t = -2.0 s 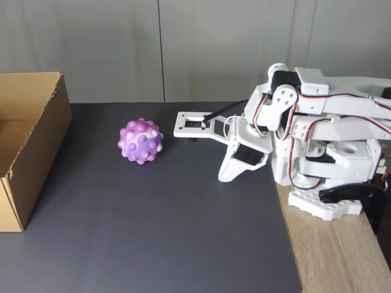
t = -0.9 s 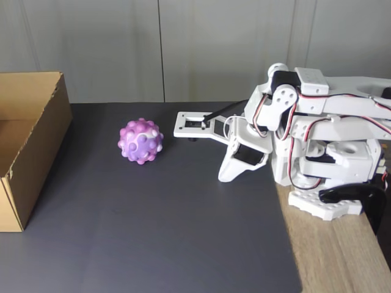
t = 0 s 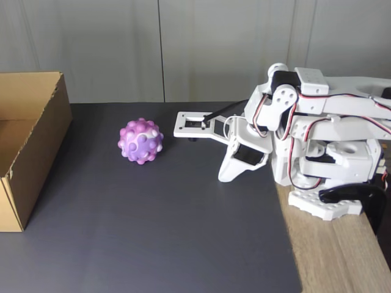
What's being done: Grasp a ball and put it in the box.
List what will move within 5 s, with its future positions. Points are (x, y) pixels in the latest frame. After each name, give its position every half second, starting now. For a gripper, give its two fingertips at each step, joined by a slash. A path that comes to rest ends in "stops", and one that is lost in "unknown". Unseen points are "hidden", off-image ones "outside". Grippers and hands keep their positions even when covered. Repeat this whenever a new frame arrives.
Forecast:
gripper: (140, 103)/(140, 103) (140, 103)/(140, 103) (140, 103)/(140, 103) (142, 97)/(143, 97) (145, 79)/(145, 79) (137, 26)/(137, 26) outside (84, 9)/(87, 22) (82, 19)/(91, 53) (84, 37)/(97, 77) (83, 57)/(96, 94)

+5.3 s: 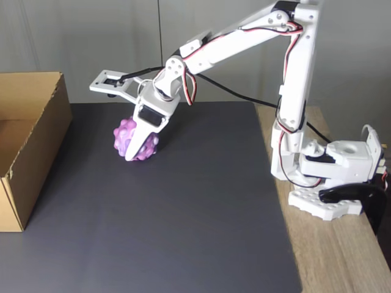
purple bumpy ball: (136, 139) (134, 131) (103, 83) (68, 73) (34, 63) (0, 54) (5, 96) (20, 127) (18, 125) (19, 130) (15, 134)
gripper: (78, 54)/(88, 83) (76, 42)/(82, 63) outside outside outside outside outside outside outside outside outside

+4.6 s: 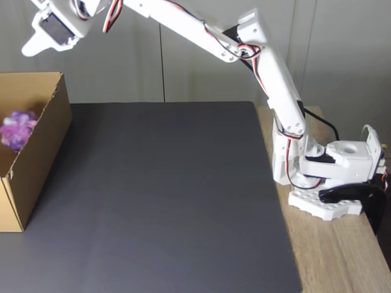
purple bumpy ball: (20, 131) (14, 135) (8, 138) stops
gripper: outside outside outside outside outside (115, 8)/(115, 8) (140, 31)/(140, 31) (134, 76)/(134, 77) (136, 107)/(136, 107) (139, 111)/(139, 111) (139, 110)/(139, 110)

